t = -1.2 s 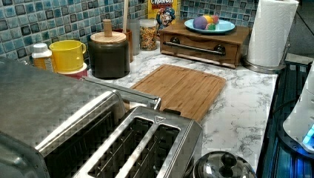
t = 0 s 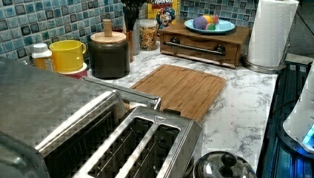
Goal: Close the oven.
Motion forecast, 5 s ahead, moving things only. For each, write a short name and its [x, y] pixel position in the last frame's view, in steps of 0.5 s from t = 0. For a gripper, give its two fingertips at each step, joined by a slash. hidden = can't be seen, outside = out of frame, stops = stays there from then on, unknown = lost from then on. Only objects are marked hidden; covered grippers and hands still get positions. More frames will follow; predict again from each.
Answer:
toaster oven door: [111, 104] [111, 104] [111, 104] [111, 104] [111, 104] [111, 104] [111, 104] [111, 103] [110, 102] [108, 97] [102, 92]
black robot gripper: [129, 31]/[131, 29] [134, 47]/[137, 45] [133, 61]/[136, 58] [129, 79]/[132, 76] [126, 91]/[129, 88] [127, 93]/[130, 90] [128, 95]/[131, 92] [127, 95]/[130, 92] [127, 93]/[130, 90] [124, 86]/[127, 83] [113, 77]/[116, 74]

